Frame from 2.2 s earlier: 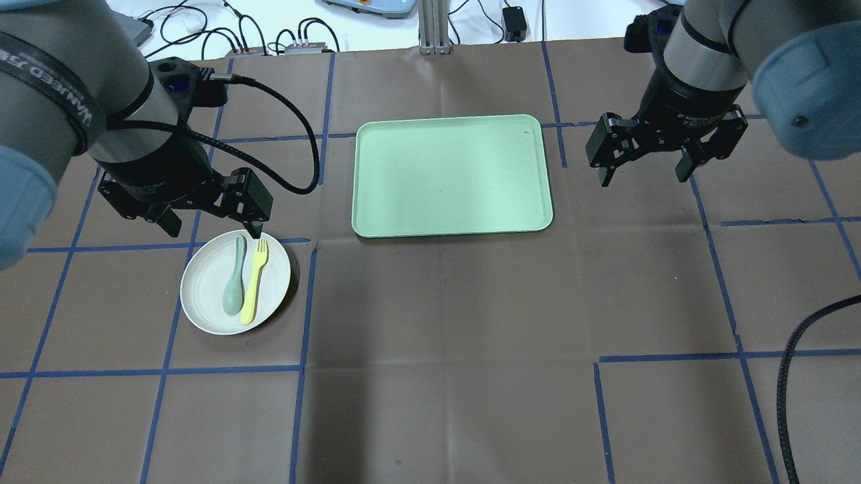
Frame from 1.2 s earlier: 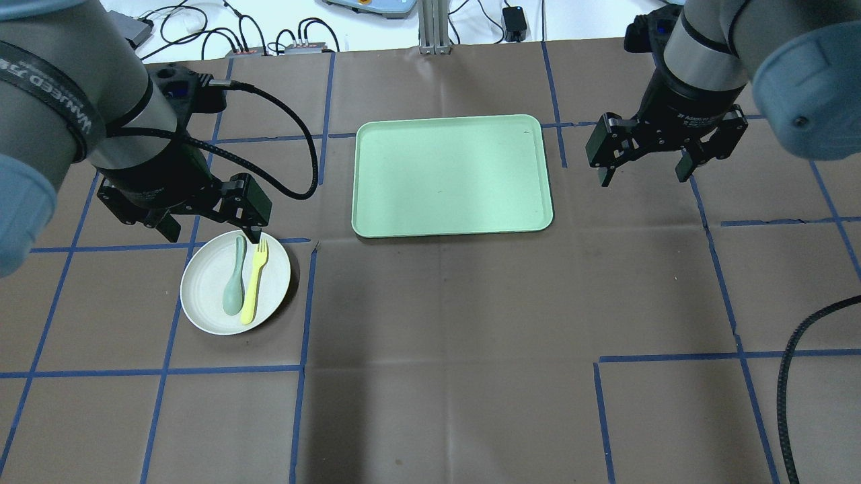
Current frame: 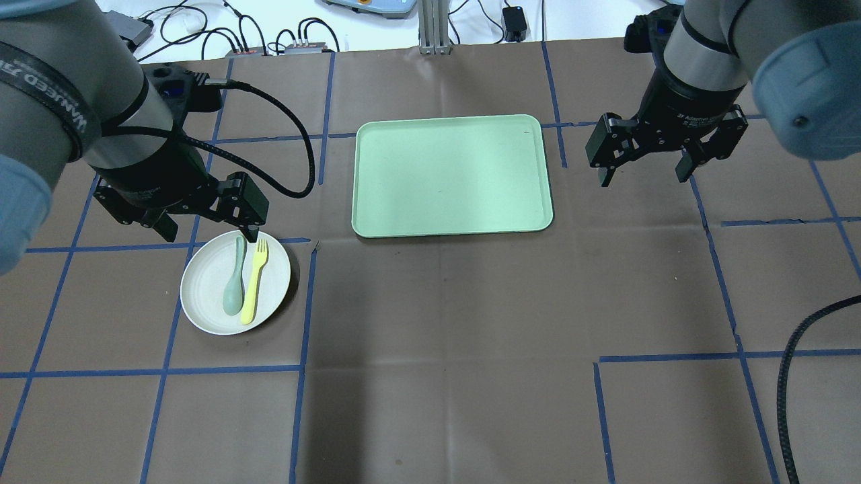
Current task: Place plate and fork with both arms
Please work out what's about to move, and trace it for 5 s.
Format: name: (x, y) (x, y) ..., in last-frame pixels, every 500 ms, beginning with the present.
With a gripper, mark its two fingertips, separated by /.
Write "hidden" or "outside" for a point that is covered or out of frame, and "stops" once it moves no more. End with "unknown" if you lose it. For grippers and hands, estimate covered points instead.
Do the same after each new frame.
robot's left gripper: (173, 236)/(247, 236) (149, 264)/(221, 259) (116, 270)/(184, 259) (103, 278)/(167, 262) (125, 264)/(180, 250) (128, 238)/(177, 235) (152, 257)/(195, 255) (169, 262)/(205, 260) (167, 270)/(200, 268) (176, 277)/(201, 275) (178, 281)/(199, 279)

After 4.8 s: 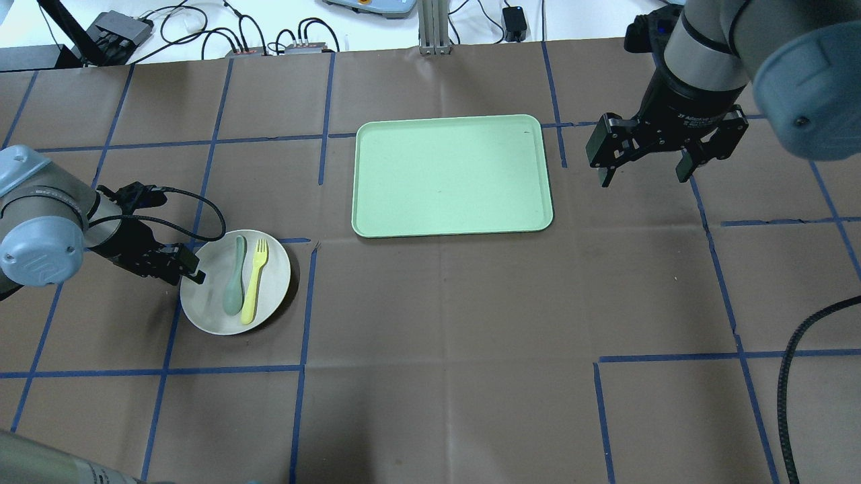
white round plate: (235, 282) (235, 282) (239, 275) (271, 256) (326, 232) (383, 207) (436, 181) (446, 167) stops
pale green spoon: (235, 277) (235, 277) (239, 269) (270, 251) (323, 228) (380, 203) (430, 179) (441, 166) stops
yellow plastic fork: (254, 281) (254, 281) (257, 273) (289, 255) (342, 231) (398, 206) (449, 181) (458, 169) stops
robot's left gripper: (177, 279)/(201, 278) (183, 282)/(194, 281) (188, 278)/(189, 277) (201, 259)/(203, 259) (264, 236)/(265, 236) (342, 201)/(344, 201) (392, 182)/(394, 181) (395, 167)/(397, 167) (394, 164)/(397, 164) (371, 159)/(397, 157) (306, 153)/(359, 153)

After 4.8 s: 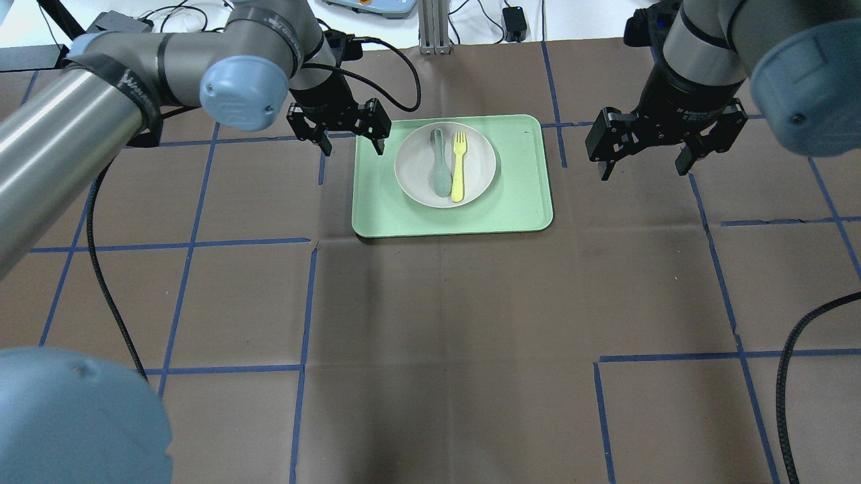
robot's left gripper: (334, 152)/(381, 150) (266, 168)/(327, 171) (219, 208)/(285, 210) (210, 220)/(276, 220) (215, 241)/(280, 241) (182, 194)/(251, 191) (177, 189)/(248, 186) (192, 203)/(263, 203) (196, 189)/(266, 189) stops
robot's right gripper: (606, 173)/(677, 169) (593, 158)/(660, 154) (542, 135)/(602, 131) (463, 107)/(516, 102) (445, 120)/(487, 116) (455, 151)/(485, 148) (456, 160)/(479, 159) (451, 162)/(473, 161) stops

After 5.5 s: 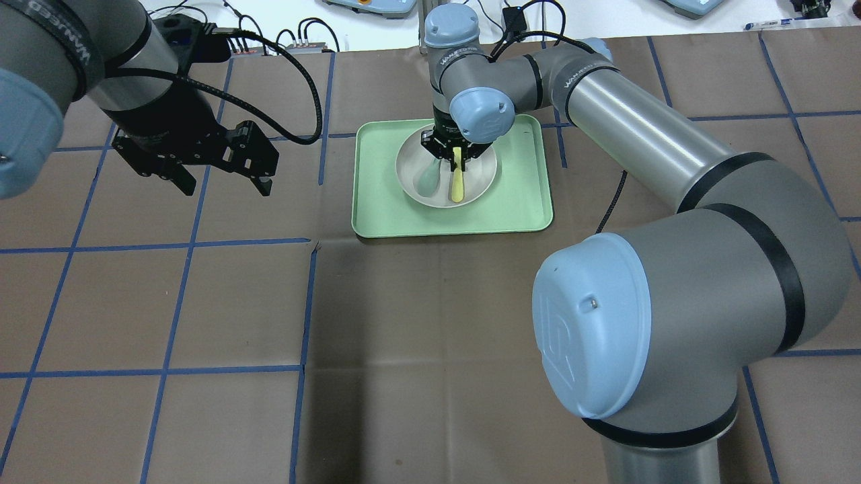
yellow plastic fork: (459, 165) (461, 160) (464, 155) (478, 152) (511, 160) (521, 167) stops
robot's left gripper: (195, 189)/(265, 190) (195, 189)/(264, 190) (195, 189)/(264, 189) (195, 189)/(264, 189) (195, 190)/(264, 189) (199, 201)/(267, 200) (188, 209)/(256, 206) (181, 202)/(250, 199) stops
robot's right gripper: (457, 166)/(467, 166) (458, 163)/(465, 163) (450, 151)/(458, 152) (478, 151)/(486, 151) (515, 159)/(523, 159) (519, 166)/(527, 166) (517, 164)/(527, 163) (507, 152)/(549, 149) (539, 145)/(591, 138) (597, 165)/(660, 158) (611, 189)/(683, 185)

